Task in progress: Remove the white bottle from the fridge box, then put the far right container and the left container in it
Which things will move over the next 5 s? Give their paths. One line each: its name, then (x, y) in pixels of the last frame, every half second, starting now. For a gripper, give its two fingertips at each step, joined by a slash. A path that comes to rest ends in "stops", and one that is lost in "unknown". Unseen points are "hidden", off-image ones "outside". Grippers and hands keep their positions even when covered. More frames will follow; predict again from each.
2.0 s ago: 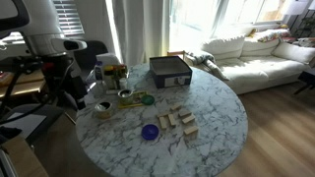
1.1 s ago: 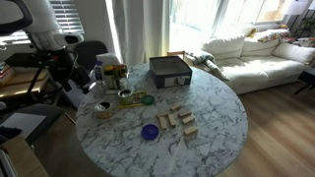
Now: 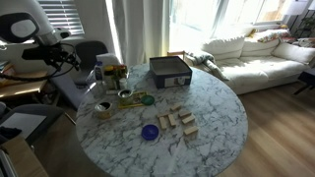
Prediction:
white bottle: (100, 88) (100, 88) (100, 88) (100, 88) (100, 88) (100, 88) (101, 88) (103, 82) (98, 76) (94, 71) (94, 71)
gripper: (78, 70)/(61, 70) (85, 70)/(69, 70) (96, 72)/(81, 73) (102, 75)/(88, 76) (104, 78)/(92, 78) (104, 80)/(94, 80) (102, 82)/(97, 82) (103, 77)/(98, 77) (100, 61)/(94, 61) (94, 59)/(88, 60) (94, 62)/(88, 63)

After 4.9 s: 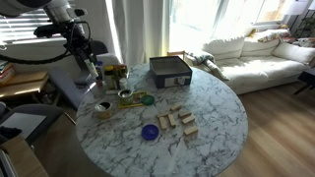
white bottle: (92, 68) (112, 87) (123, 99) (130, 112) (134, 118) stops
green open can: (126, 97) (126, 97) (126, 97) (126, 97) (126, 97) (126, 97) (126, 97) (126, 97) (126, 97) (128, 95) (125, 87)
gripper: (93, 61)/(87, 62) (114, 82)/(109, 81) (127, 97)/(122, 95) (128, 101)/(121, 98) (129, 91)/(119, 86) (125, 90)/(118, 84) (126, 92)/(120, 85) (128, 98)/(125, 92) (130, 101)/(127, 96) (130, 97)/(129, 96) (132, 91)/(131, 90)

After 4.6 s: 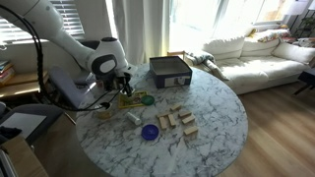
green open can: (128, 94) (124, 85) (119, 76) (97, 67) (94, 67) (94, 70) (94, 73) (95, 76) (96, 80) (98, 84) (99, 87)
gripper: (130, 96)/(129, 95) (132, 90)/(131, 89) (125, 76)/(124, 76) (103, 65)/(102, 65) (101, 66)/(100, 65) (98, 71)/(96, 71) (101, 70)/(99, 70) (101, 74)/(100, 74) (102, 76)/(100, 76) (103, 79)/(101, 79) (104, 81)/(99, 81)

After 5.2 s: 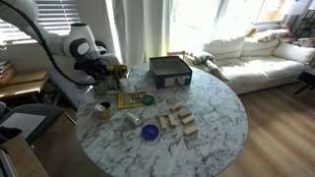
tan open can: (104, 110) (104, 110) (104, 110) (104, 110) (104, 110) (104, 110) (104, 110) (104, 106) (99, 88) (94, 75) (93, 71)
gripper: (104, 80)/(97, 80) (106, 71)/(92, 71) (107, 77)/(92, 74) (107, 82)/(92, 79) (114, 95)/(98, 93) (119, 104)/(103, 103) (116, 108)/(108, 108) (113, 104)/(111, 104) (110, 86)/(108, 86) (99, 66)/(97, 66) (100, 69)/(99, 69)

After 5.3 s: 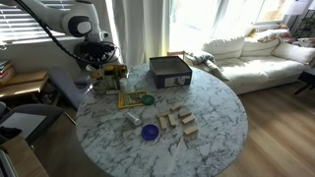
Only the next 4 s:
tan open can: (94, 71) (96, 73) (95, 77) (96, 80) (97, 82) (99, 84) stops
gripper: (102, 68)/(100, 68) (103, 70)/(101, 70) (102, 72)/(101, 72) (102, 75)/(101, 75) (103, 77)/(102, 77) (104, 77)/(102, 77) (108, 74)/(100, 75) (111, 62)/(96, 62) (107, 51)/(92, 46)

